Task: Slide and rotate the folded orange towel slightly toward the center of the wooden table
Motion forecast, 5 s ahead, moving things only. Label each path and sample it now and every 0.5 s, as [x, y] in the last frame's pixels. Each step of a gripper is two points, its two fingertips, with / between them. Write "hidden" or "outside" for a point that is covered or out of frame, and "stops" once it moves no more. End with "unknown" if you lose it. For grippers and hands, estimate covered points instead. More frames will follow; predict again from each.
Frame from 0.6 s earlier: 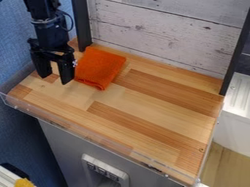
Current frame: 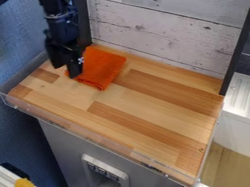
folded orange towel: [96, 68] [96, 68] [96, 68] [96, 68] [96, 68] [96, 68] [96, 68] [100, 72] [104, 75] [113, 80] [120, 83]
black robot gripper: [59, 66]/[75, 76] [77, 61]/[89, 72] [96, 55]/[103, 67] [95, 54]/[101, 66] [94, 53]/[98, 65] [95, 58]/[97, 66] [96, 67]/[98, 70] [102, 75]/[105, 76] [108, 83]/[112, 83] [120, 85]/[123, 85] [132, 87]/[135, 87]

